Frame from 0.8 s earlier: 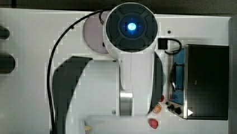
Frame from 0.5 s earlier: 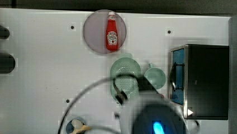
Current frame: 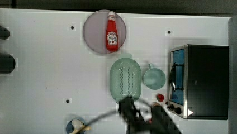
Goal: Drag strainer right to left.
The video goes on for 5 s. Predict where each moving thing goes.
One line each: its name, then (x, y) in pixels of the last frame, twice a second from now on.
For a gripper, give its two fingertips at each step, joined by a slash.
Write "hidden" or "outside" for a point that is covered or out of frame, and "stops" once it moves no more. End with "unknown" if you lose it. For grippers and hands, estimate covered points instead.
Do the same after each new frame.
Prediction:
green oval strainer: (126, 80) (126, 80) (126, 80) (126, 80) (125, 80) (119, 80) (107, 79) (96, 79) (86, 77) (68, 76) (57, 78)
gripper: (146, 129)/(129, 104) (129, 103)/(123, 86) (121, 93)/(117, 76) (117, 92)/(116, 77) (114, 88)/(114, 73) (108, 89)/(107, 74) (95, 88)/(95, 73) (86, 87)/(85, 72) (77, 84)/(77, 69) (65, 83)/(65, 69) (50, 84)/(50, 69)

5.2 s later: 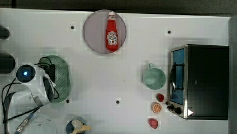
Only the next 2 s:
green oval strainer: (55, 79) (46, 79) stops
gripper: (46, 87)/(47, 72) (38, 88)/(38, 73) (45, 89)/(44, 74) (54, 64)/(46, 44) (144, 57)/(132, 33)

